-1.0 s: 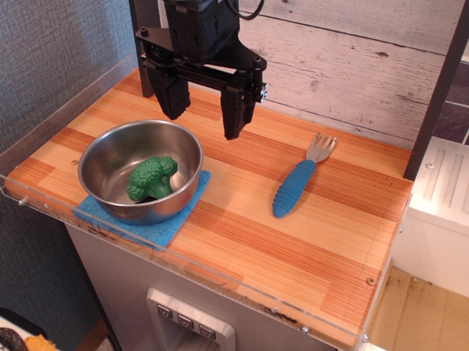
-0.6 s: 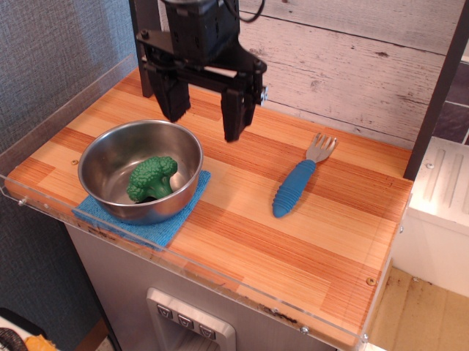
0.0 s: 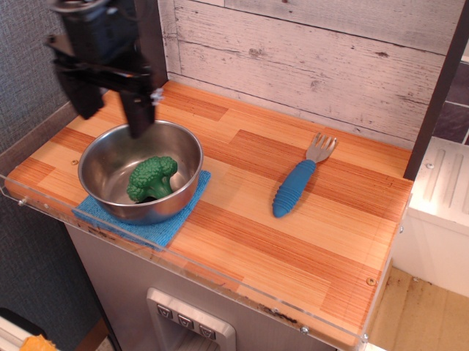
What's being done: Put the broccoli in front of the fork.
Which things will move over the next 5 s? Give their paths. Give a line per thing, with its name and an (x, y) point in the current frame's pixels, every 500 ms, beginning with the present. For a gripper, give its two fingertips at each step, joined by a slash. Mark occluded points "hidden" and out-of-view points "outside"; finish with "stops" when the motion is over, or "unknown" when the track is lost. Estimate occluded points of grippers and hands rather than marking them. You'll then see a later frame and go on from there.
green toy broccoli: (152, 180) (152, 180) (151, 179) (149, 177) (148, 176) (146, 161) (145, 135) (228, 194) (273, 238) (282, 244) (302, 226)
black robot gripper: (86, 118)/(137, 137) (82, 144)/(128, 164) (99, 154)/(142, 174) (115, 163)/(155, 185) (132, 173)/(169, 195) (126, 157)/(163, 178) (117, 132)/(157, 151) (192, 190)/(240, 214) (241, 239)/(289, 258) (248, 241)/(303, 264) (243, 219)/(303, 244)

